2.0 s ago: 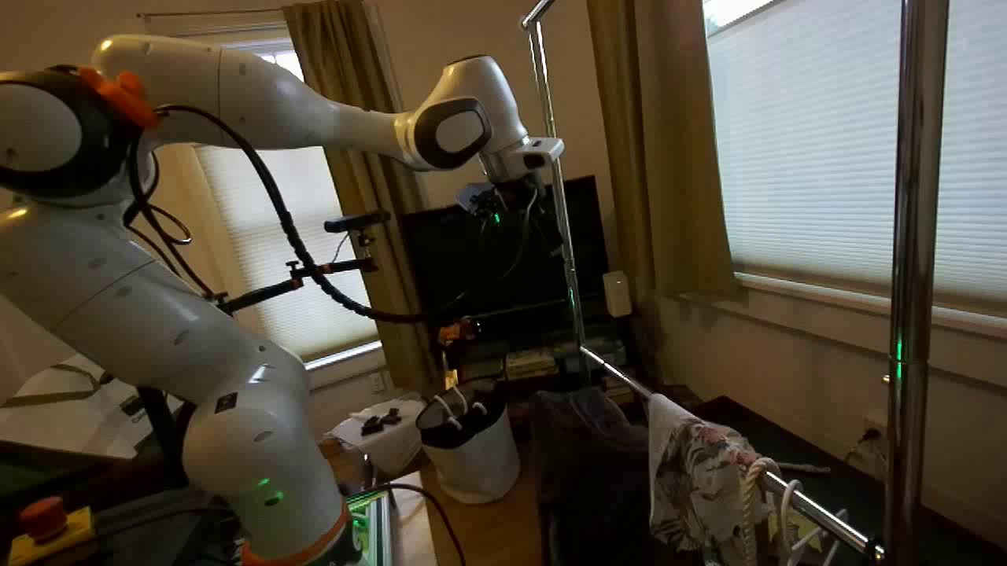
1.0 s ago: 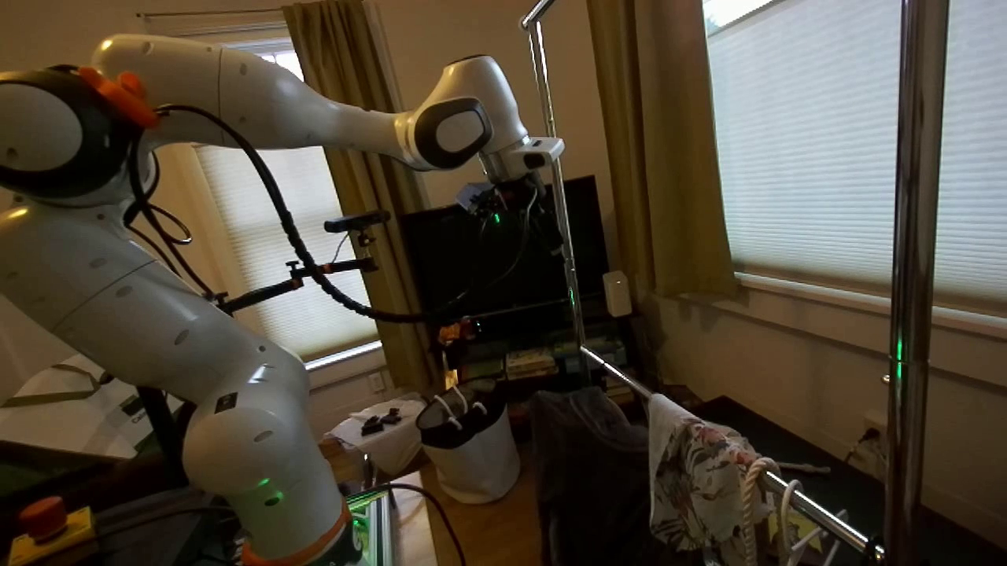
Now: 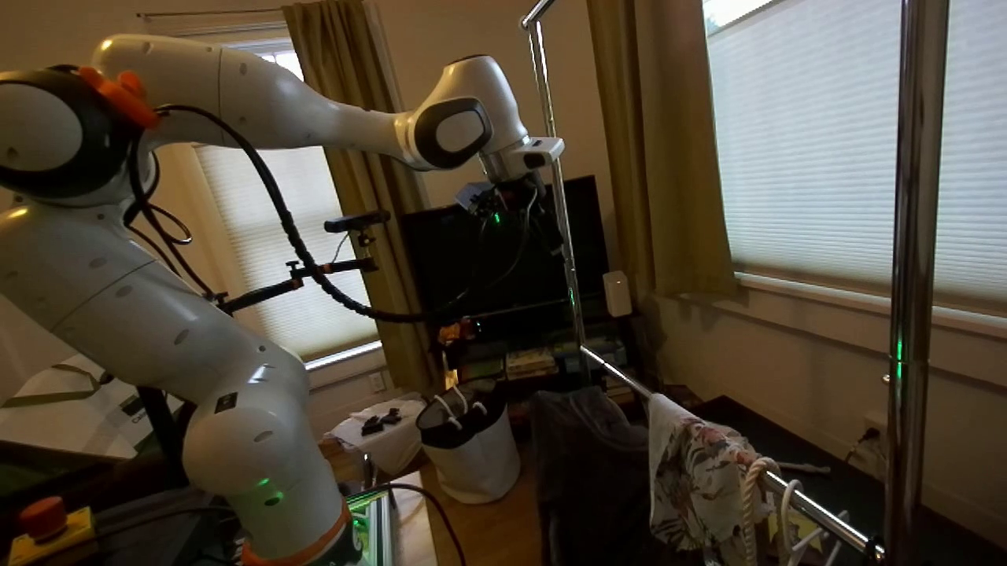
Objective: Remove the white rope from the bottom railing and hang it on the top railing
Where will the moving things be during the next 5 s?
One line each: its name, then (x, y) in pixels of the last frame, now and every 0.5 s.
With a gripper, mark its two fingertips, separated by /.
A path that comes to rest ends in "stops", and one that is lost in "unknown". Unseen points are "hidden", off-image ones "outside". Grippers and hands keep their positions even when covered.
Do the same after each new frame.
gripper: (563, 265)/(545, 252) (563, 265)/(545, 252) (563, 265)/(545, 252) (565, 263)/(546, 250) (658, 276)/(633, 267) (682, 485)/(659, 448) (670, 547)/(654, 498) (653, 460)/(633, 422) (681, 450)/(652, 413) (710, 453)/(675, 417) (756, 474)/(717, 433)

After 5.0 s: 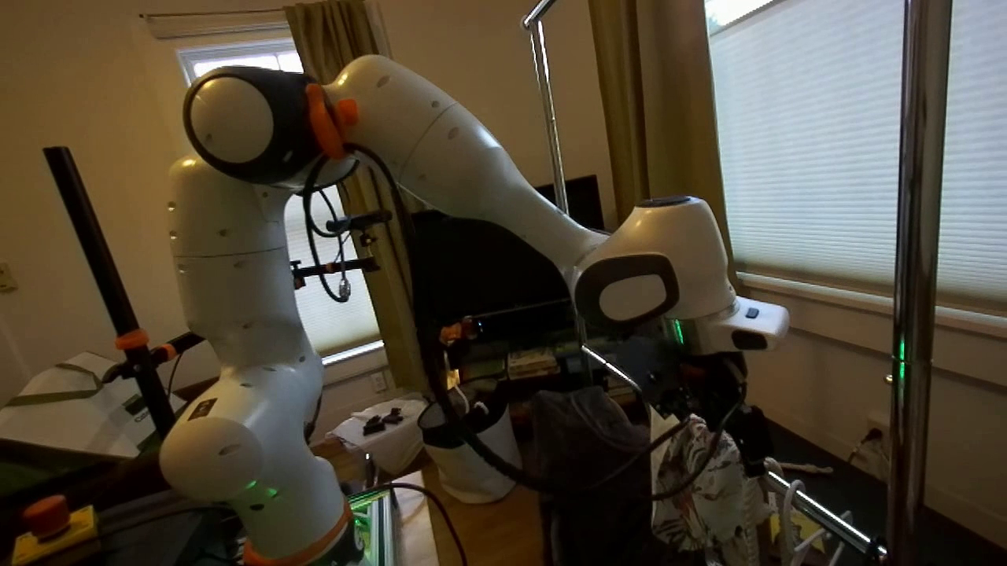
white rope: (752, 500) (752, 500) (752, 500) (752, 500) (752, 500) (752, 500) (752, 500) (754, 490) (755, 478) (754, 464) (713, 427)
gripper: (756, 474)/(717, 433) (771, 484)/(741, 452) (776, 486)/(746, 456) (757, 493)/(708, 459) (776, 477)/(716, 443) (779, 473)/(744, 454) (777, 466)/(770, 462) (785, 482)/(763, 469) (777, 472)/(769, 468) (763, 413)/(755, 410) (721, 365)/(714, 363)

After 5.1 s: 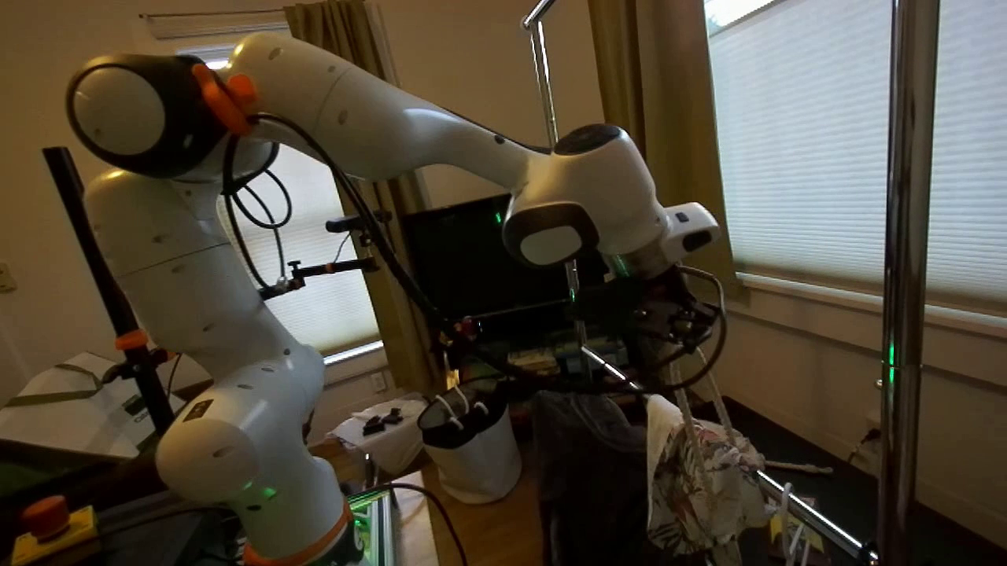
white rope: (702, 417) (602, 363) (571, 353) (565, 352) (551, 321) (532, 268) (526, 203) (528, 165) (529, 129) (526, 91) (520, 63)
gripper: (691, 350)/(684, 349) (580, 304)/(574, 303) (561, 296)/(556, 296) (561, 296)/(555, 296) (531, 284)/(526, 285) (517, 226)/(512, 227) (509, 163)/(506, 165) (509, 118)/(506, 121) (510, 78)/(508, 82) (482, 49)/(480, 53) outside

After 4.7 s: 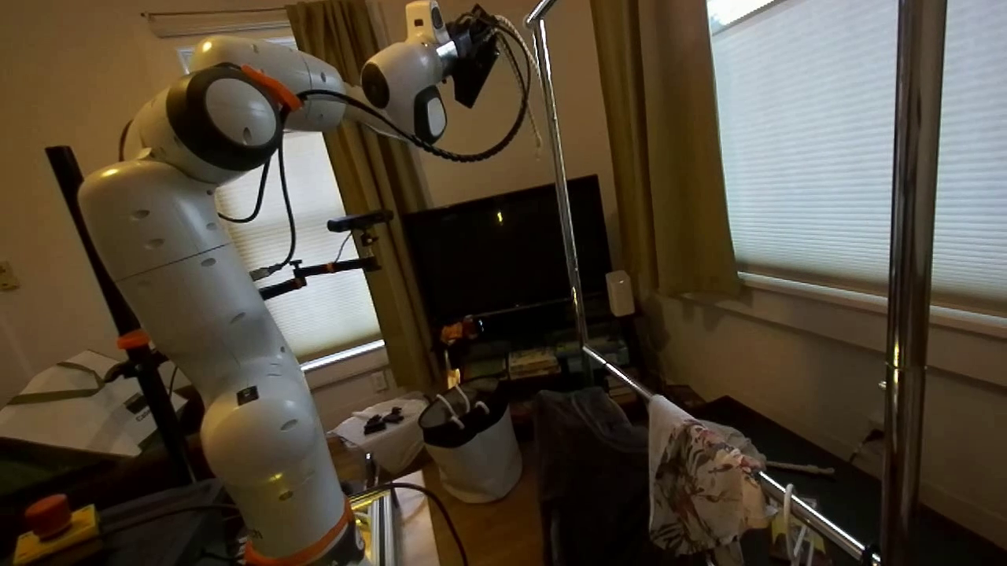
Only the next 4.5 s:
white rope: (524, 66) (516, 59) (508, 53) (514, 40) (526, 25) (557, 13) (573, 29) (582, 42) stops
gripper: (494, 21)/(492, 25) outside outside outside outside outside outside outside outside/(508, 20) (526, 64)/(509, 92)

